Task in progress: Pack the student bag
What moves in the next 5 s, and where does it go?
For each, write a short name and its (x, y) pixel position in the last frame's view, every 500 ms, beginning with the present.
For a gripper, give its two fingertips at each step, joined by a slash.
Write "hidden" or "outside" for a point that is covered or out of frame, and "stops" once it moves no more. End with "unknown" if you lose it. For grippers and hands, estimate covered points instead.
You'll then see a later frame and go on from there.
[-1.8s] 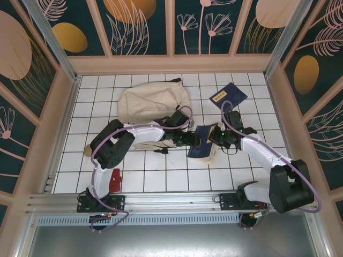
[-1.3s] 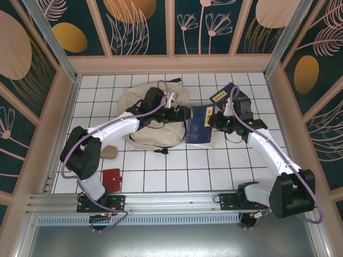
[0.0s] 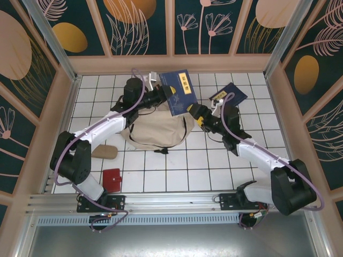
thick blue book with yellow label: (179, 93) (179, 82) (179, 81) (185, 87) (207, 94) (219, 105) (222, 108) (215, 113) (207, 117) (200, 120) (193, 123)
robot's left gripper: (173, 91)/(174, 90) (173, 80)/(173, 79) (172, 81)/(172, 80) (169, 90)/(172, 83) (155, 113)/(169, 111) (170, 132)/(180, 136) (172, 131)/(174, 132) (171, 113)/(172, 113) (169, 93)/(169, 93) (171, 90)/(171, 90) (175, 85)/(175, 85)
robot's right gripper: (188, 109)/(194, 117) (190, 93)/(189, 101) (190, 91)/(188, 95) (191, 94)/(191, 95) (215, 101)/(216, 102) (225, 111)/(226, 112) (226, 113)/(227, 114) (221, 116)/(222, 117) (201, 131)/(202, 132) (205, 129)/(205, 130) (199, 127)/(200, 127)

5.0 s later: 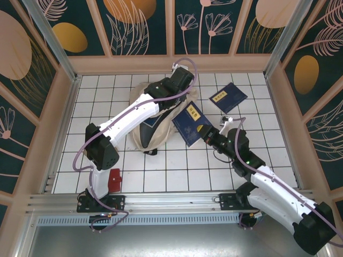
beige backpack: (160, 113) (164, 113) (166, 113) (168, 112) (172, 112) (174, 112) (174, 112) (174, 112) (174, 112) (176, 113) (174, 116)
thick blue book with yellow label: (192, 124) (201, 116) (186, 112) (170, 109) (177, 109) (172, 110) (169, 109) (168, 109) (168, 109) hidden hidden
robot's left gripper: (175, 85)/(175, 85) (178, 82)/(178, 82) (180, 82)/(181, 82) (184, 83)/(184, 84) (183, 87)/(183, 87) (188, 86)/(188, 86) (188, 86)/(188, 86) (187, 86)/(187, 86) (185, 85)/(185, 85) (183, 87)/(183, 87) (182, 113)/(182, 113)
robot's right gripper: (199, 127)/(199, 128) (207, 122)/(208, 123) (185, 124)/(186, 124) (176, 108)/(177, 109) (188, 112)/(188, 113) (181, 110)/(182, 111) (172, 105)/(173, 106) (172, 99)/(174, 103) (182, 99)/(183, 108) (197, 113)/(200, 122) (230, 113)/(236, 121)

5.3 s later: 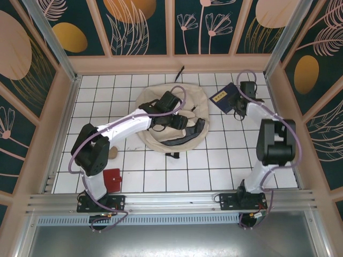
thin navy book with yellow label: (228, 98) (229, 104) (229, 110) (230, 126) (235, 130) (241, 138) (241, 138) (236, 141) (224, 144) (221, 143) (221, 141)
robot's left gripper: (175, 120)/(184, 123) (159, 105)/(176, 107) (158, 108)/(175, 109) (158, 109)/(176, 111) (160, 109)/(177, 111) (168, 110)/(184, 111) (178, 114)/(193, 115) (193, 116)/(206, 118) (215, 127)/(226, 129) (208, 131)/(216, 132) (205, 134)/(213, 135)
robot's right gripper: (232, 101)/(237, 107) (226, 91)/(234, 96) (227, 104)/(235, 110) (227, 114)/(235, 120) (237, 113)/(244, 119) (236, 129)/(245, 138) (246, 121)/(257, 131) (242, 130)/(252, 140) (227, 140)/(235, 148) (231, 144)/(234, 147) (233, 143)/(235, 145)

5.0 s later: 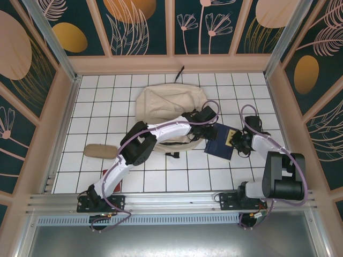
thin navy book with yellow label: (221, 141) (220, 139) (220, 139) (220, 136) (214, 135) (208, 134) (206, 133) (207, 132) (196, 103) (189, 88) (186, 84)
robot's left gripper: (205, 134)/(213, 135) (208, 136)/(215, 137) (207, 137)/(214, 138) (209, 135)/(216, 135) (207, 127)/(213, 127) (195, 127)/(204, 127) (195, 130)/(202, 130) (201, 129)/(204, 129) (197, 114)/(198, 114) (181, 89)/(182, 88) (179, 88)/(179, 87)
robot's right gripper: (233, 143)/(235, 145) (232, 141)/(233, 143) (231, 140)/(233, 142) (230, 139)/(232, 141) (219, 140)/(220, 142) (217, 138)/(218, 141) (216, 137)/(217, 140) (214, 137)/(216, 139) (217, 117)/(223, 125) (194, 102)/(195, 111) (192, 85)/(190, 95)

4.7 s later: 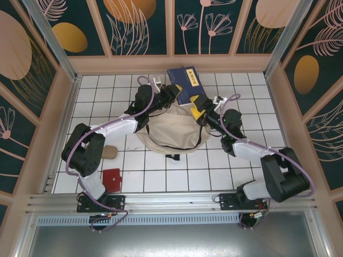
thin navy book with yellow label: (186, 86) (185, 83) (189, 89) (206, 97) (225, 109) (231, 115) (231, 118) (227, 125) (210, 134) (200, 129) (189, 118)
robot's left gripper: (180, 89)/(180, 88) (179, 87)/(179, 86) (178, 90)/(179, 87) (169, 102)/(180, 98) (181, 124)/(196, 127) (185, 135)/(194, 139) (187, 137)/(190, 139) (188, 119)/(188, 119) (187, 93)/(187, 93) (195, 86)/(195, 86) (195, 87)/(195, 87)
robot's right gripper: (192, 98)/(191, 108) (196, 84)/(193, 93) (195, 92)/(195, 93) (212, 101)/(212, 102) (234, 116)/(235, 117) (236, 120)/(237, 121) (235, 121)/(236, 122) (233, 126)/(234, 127) (217, 137)/(218, 137) (210, 132)/(210, 132) (194, 114)/(195, 115)

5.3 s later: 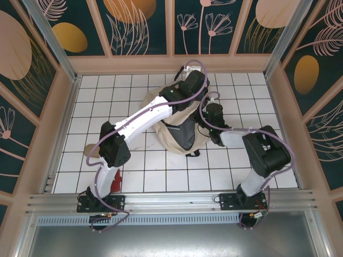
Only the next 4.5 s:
beige backpack: (178, 116) (176, 114) (177, 114) (176, 116) (173, 119) (172, 121) (172, 121) (175, 121) (181, 120) (186, 120)
robot's left gripper: (195, 86)/(195, 86) (190, 86)/(190, 86) (189, 86)/(189, 86) (184, 89)/(185, 89) (171, 87)/(171, 88) (172, 94)/(189, 98) (156, 108)/(171, 109) (131, 111)/(147, 106) (132, 111)/(149, 106) (141, 113)/(155, 108)
robot's right gripper: (188, 108)/(188, 108) (179, 99)/(180, 101) (186, 102)/(190, 109) (204, 114)/(210, 120) (206, 116)/(214, 120) (208, 115)/(216, 120) (193, 120)/(201, 122) (203, 135)/(209, 137) (218, 127)/(219, 128) (220, 107)/(227, 110)

